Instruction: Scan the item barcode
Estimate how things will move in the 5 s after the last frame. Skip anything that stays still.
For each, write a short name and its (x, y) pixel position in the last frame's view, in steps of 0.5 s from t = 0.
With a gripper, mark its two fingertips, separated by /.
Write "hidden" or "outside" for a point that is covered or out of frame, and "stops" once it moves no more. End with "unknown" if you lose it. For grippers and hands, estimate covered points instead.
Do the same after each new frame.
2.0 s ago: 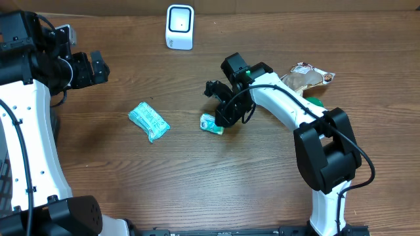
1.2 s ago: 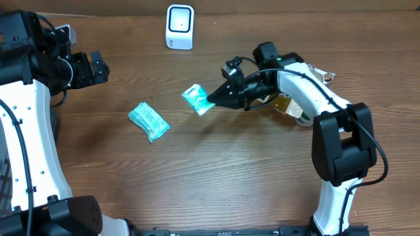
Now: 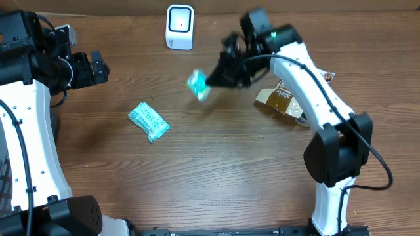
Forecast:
small teal tissue pack: (199, 85) (210, 75) (221, 66) (221, 66) (221, 68) (220, 70) (218, 74) (209, 78) (200, 67) (197, 55) (193, 57)
robot's right gripper: (208, 81)/(208, 81) outside (210, 28)/(216, 27) (229, 47)/(236, 47) (226, 66)/(232, 66) (225, 71)/(235, 72) (226, 77)/(234, 77) (221, 83)/(221, 83) (207, 70)/(207, 70) (208, 60)/(208, 60) (205, 64)/(205, 64)

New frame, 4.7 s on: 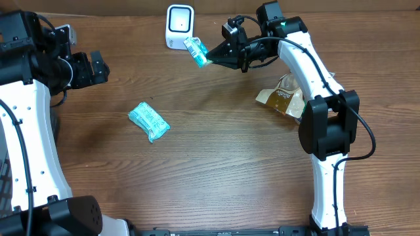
small teal tissue pack: (198, 52) (190, 61) (185, 15) (184, 9) (185, 13) hidden hidden (260, 121) (267, 129) hidden hidden
robot's right gripper: (208, 59)/(208, 60) (202, 72)/(202, 72) (197, 9)/(197, 9) (181, 10)/(181, 10) (193, 18)/(193, 18) (191, 22)/(191, 22) (211, 53)/(211, 53) (252, 106)/(252, 106) (257, 110)/(273, 112) (180, 87)/(194, 84) (154, 125)/(159, 124)

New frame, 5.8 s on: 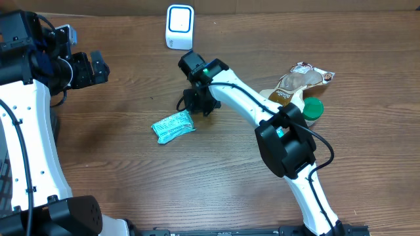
large teal wipes packet: (173, 127) (179, 131) (185, 136) (198, 138) (195, 137) (188, 137) (185, 138) (182, 139) (181, 124) (181, 106) (182, 83)
robot's right gripper: (194, 110)/(199, 110) (156, 105)/(166, 104) (159, 133)/(169, 132) (207, 122)/(217, 121) (216, 126)/(226, 125) (187, 125)/(195, 123) (206, 112)/(222, 113) (187, 142)/(204, 141) (192, 140)/(193, 140) (194, 110)/(194, 110) (198, 92)/(198, 92)

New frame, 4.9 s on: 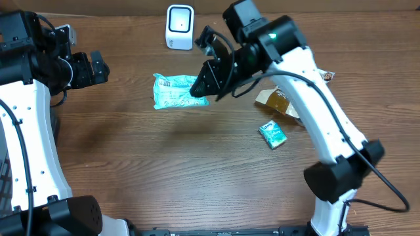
large teal wipes packet: (180, 91) (186, 60) hidden (201, 5) (198, 3) (188, 4) (192, 30) (253, 97) (277, 123) (281, 125) (281, 125)
robot's right gripper: (196, 94)/(196, 94) (201, 45)/(201, 45) outside (203, 2)/(203, 2) (201, 3)/(201, 3) (190, 5)/(190, 5) (206, 31)/(206, 31) (273, 100)/(273, 100) (281, 115)/(302, 121) (241, 81)/(279, 87) (242, 84)/(283, 86)

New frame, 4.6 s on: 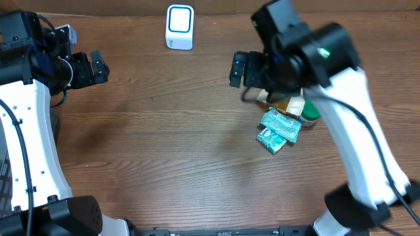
robot's right gripper: (234, 80)/(273, 84) (247, 83)/(289, 85) (305, 85)/(350, 93) (326, 104)/(363, 114) (305, 120)/(335, 122) (299, 130)/(327, 131) stops

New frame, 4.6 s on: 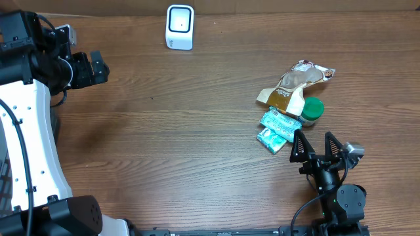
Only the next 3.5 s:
robot's left gripper: (74, 80)/(109, 70) (69, 79)/(109, 72) (85, 98)/(128, 101) (104, 131)/(141, 133) (107, 137)/(143, 139) stops

